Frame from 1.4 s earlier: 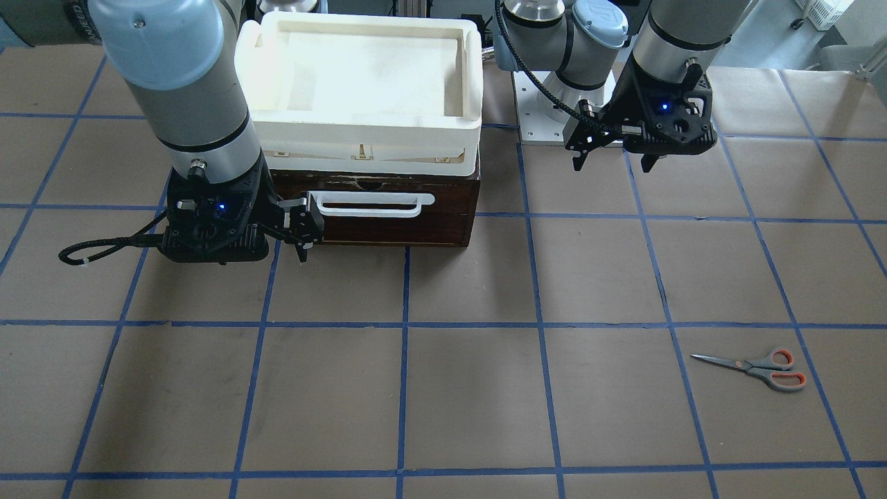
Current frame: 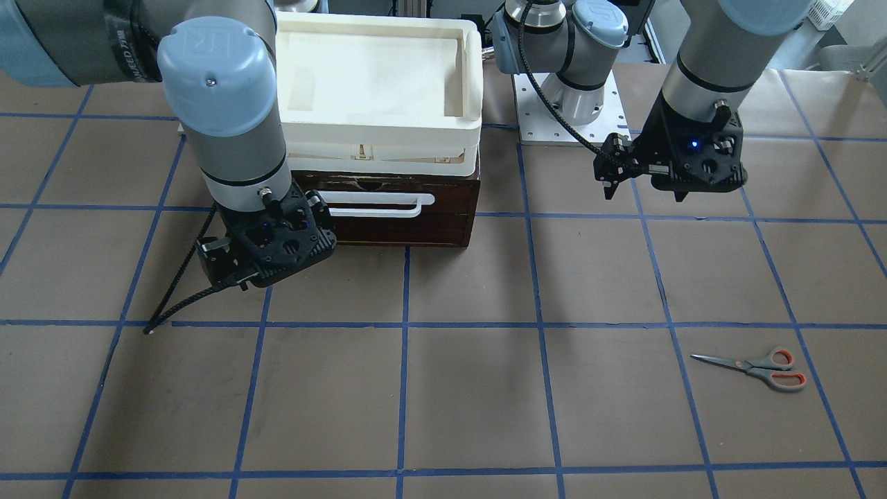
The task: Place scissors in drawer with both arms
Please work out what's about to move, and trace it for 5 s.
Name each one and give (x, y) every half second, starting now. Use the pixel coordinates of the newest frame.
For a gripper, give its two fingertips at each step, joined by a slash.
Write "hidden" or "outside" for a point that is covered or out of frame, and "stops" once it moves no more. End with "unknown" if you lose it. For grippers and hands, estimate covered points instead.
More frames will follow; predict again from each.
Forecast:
robot's left gripper: (673, 197)/(610, 195) (737, 254)/(674, 238) (765, 306)/(711, 271) (770, 341)/(733, 295) (768, 373)/(744, 325) (764, 398)/(751, 350) (754, 399)/(744, 352) (752, 388)/(744, 344) (745, 385)/(739, 343) (746, 374)/(743, 350) (748, 369)/(746, 353)
robot's right gripper: (310, 251)/(247, 281) (338, 240)/(287, 277) (354, 231)/(310, 270) (362, 222)/(328, 268) (354, 218)/(335, 268) (354, 214)/(347, 267) (363, 212)/(360, 265) (369, 209)/(364, 262) (371, 205)/(363, 257) stops

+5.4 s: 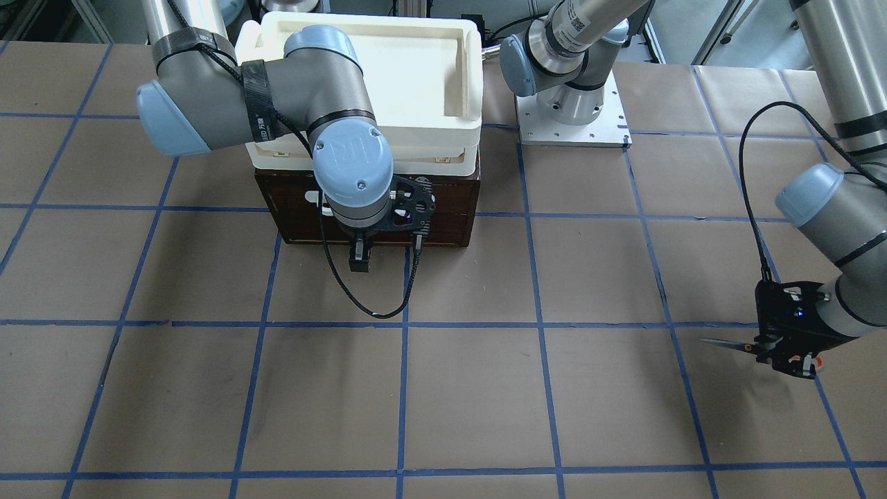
scissors with orange-grey handles: (769, 352) (770, 344) (770, 337) stops
wooden drawer with white handle: (370, 189) (370, 189) (370, 189) (370, 189) (370, 191) (370, 194) (369, 202) (368, 212) (367, 223) (362, 239) (362, 245)
robot's left gripper: (756, 360)/(754, 343) (764, 344)/(762, 326) (759, 339)/(757, 322) stops
robot's right gripper: (368, 200)/(363, 252) (367, 201)/(363, 252) (368, 205)/(365, 256) (369, 208)/(367, 260) (370, 217)/(370, 269) (372, 227)/(372, 278) (371, 240)/(371, 292) (375, 269)/(376, 322) (369, 290)/(368, 346) (361, 306)/(360, 363) (363, 316)/(361, 374)

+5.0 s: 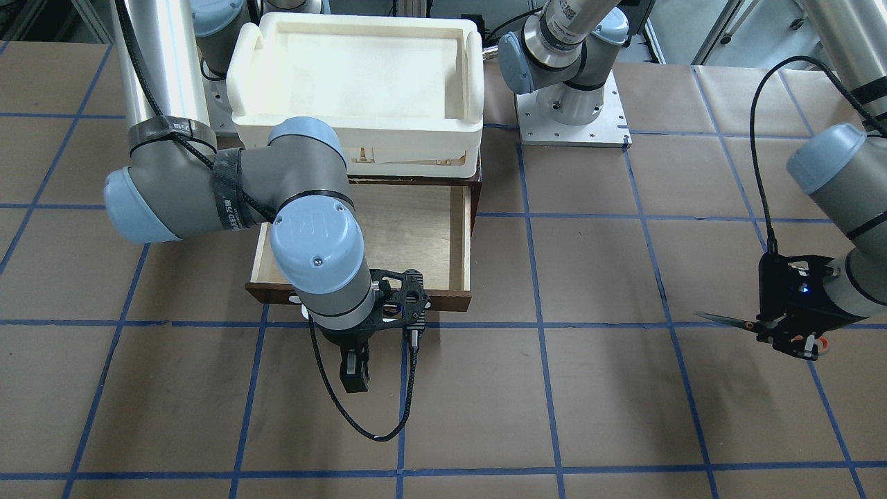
scissors with orange-grey handles: (769, 330) (768, 332) (741, 337) (700, 332) (631, 307) (562, 281) (496, 260) (458, 250) (429, 243) (408, 241) (406, 251)
robot's left gripper: (758, 339)/(758, 321) (756, 341)/(755, 324) (735, 343)/(735, 325) (694, 346)/(696, 328) (629, 330)/(633, 312) (550, 292)/(556, 275) (482, 263)/(490, 247) (439, 250)/(447, 234) (410, 240)/(418, 224) (394, 240)/(401, 225) (386, 248)/(404, 209)
robot's right gripper: (363, 316)/(361, 374) (363, 320)/(362, 377) (363, 321)/(362, 378) (351, 296)/(346, 356) (329, 256)/(301, 316) (288, 213)/(226, 259) (275, 175)/(201, 203) (236, 155)/(159, 176) (228, 156)/(150, 169) (217, 160)/(137, 166) (209, 165)/(127, 167)

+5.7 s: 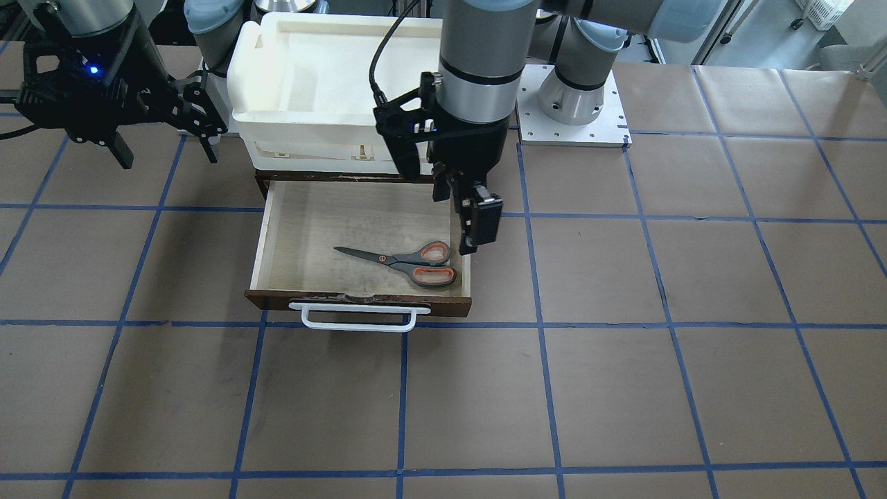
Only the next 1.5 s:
robot's left gripper: (464, 249)/(441, 202) (584, 235)/(513, 210) (647, 218)/(575, 212) (663, 218)/(596, 219)
robot's right gripper: (215, 156)/(134, 160) (230, 123)/(152, 128) (225, 139)/(149, 141) (214, 121)/(135, 122)

